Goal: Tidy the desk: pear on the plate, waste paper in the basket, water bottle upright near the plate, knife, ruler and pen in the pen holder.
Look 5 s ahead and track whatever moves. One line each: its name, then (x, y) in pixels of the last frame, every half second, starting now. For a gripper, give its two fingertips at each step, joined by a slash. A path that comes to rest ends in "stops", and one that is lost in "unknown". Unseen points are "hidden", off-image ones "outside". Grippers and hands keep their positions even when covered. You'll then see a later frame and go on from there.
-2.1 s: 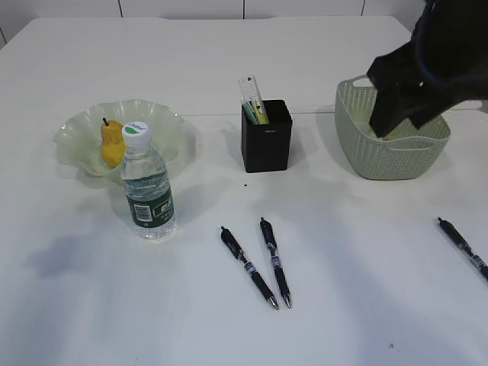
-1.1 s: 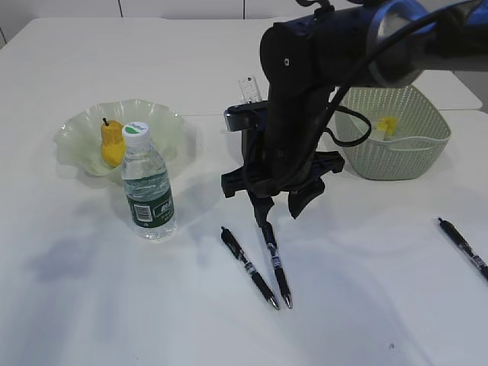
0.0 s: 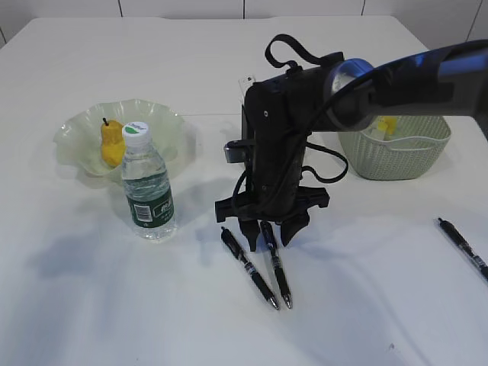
black pen: (275, 262) (275, 262) (274, 263) (274, 243) (297, 163) (297, 77) (275, 59) (260, 65) (258, 85) (258, 105) (259, 127)
robot's right gripper: (253, 244)/(281, 239) (254, 249)/(280, 245) (262, 248)/(271, 247) (265, 247)/(273, 245) (280, 155)/(289, 154) (294, 64)/(302, 64) (270, 31)/(277, 31) (255, 42)/(262, 42) (252, 73)/(258, 72) (254, 88)/(260, 87) (251, 92)/(267, 89)

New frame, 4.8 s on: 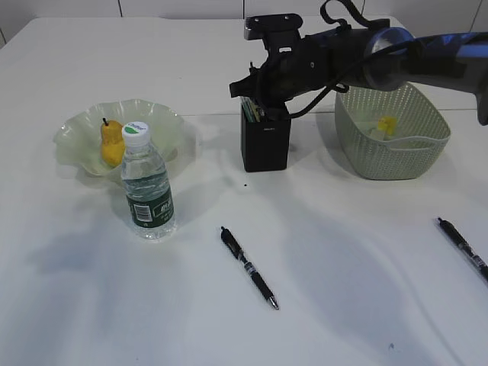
black pen: (259, 111) (259, 128) (259, 129) (259, 130) (259, 130) hidden hidden hidden hidden hidden hidden
black pen: (249, 268) (249, 268) (249, 268) (249, 268) (249, 268) (249, 268) (249, 268) (249, 268) (249, 268) (262, 232) (284, 174)
robot's right gripper: (253, 92)/(263, 90) (253, 78)/(271, 76) (269, 46)/(289, 44) (249, 75)/(271, 73) (204, 162)/(227, 153) (212, 215)/(233, 206) (233, 258)/(253, 247) (231, 262)/(251, 251) (231, 268)/(250, 257) (238, 267)/(244, 263) (258, 213)/(265, 211)

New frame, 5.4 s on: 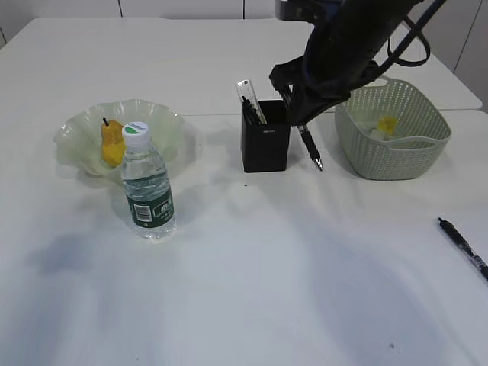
black pen: (301, 127) (281, 71) (270, 65) (268, 81) (268, 107) (268, 122) stops
robot's right gripper: (293, 121)/(300, 120) (276, 63)/(283, 62) (266, 57)/(272, 56) (265, 72)/(270, 72) (263, 95)/(270, 94) (259, 97)/(273, 96) (261, 72)/(275, 71) (294, 90)/(310, 86) (381, 105)/(400, 99) (452, 201)/(477, 196) (457, 226)/(481, 222)

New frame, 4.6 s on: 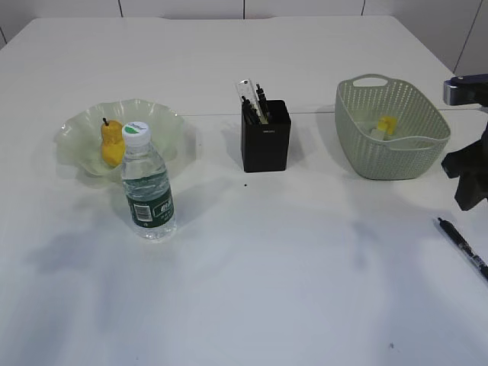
black pen: (469, 253) (469, 253) (469, 253) (469, 253) (469, 253) (468, 256) (422, 206) (352, 121) (293, 58) (266, 64) (257, 78)
robot's right gripper: (463, 203)/(486, 199) (455, 231)/(478, 227) (466, 247)/outside (455, 241)/(477, 237) (452, 247)/(473, 242) (453, 250)/(469, 246) (434, 224)/(443, 224) (338, 133)/(346, 131) (283, 38)/(292, 36) (258, 42)/(266, 40) (249, 55)/(257, 53)

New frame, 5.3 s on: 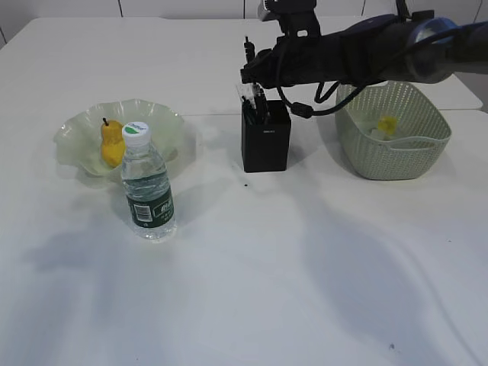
black pen: (258, 91) (265, 124) stops
robot's right gripper: (249, 72)/(257, 70) (257, 76)/(266, 74) (246, 79)/(260, 76) (320, 86)/(339, 83) (396, 101)/(418, 95) (450, 192)/(473, 182) outside outside outside stops

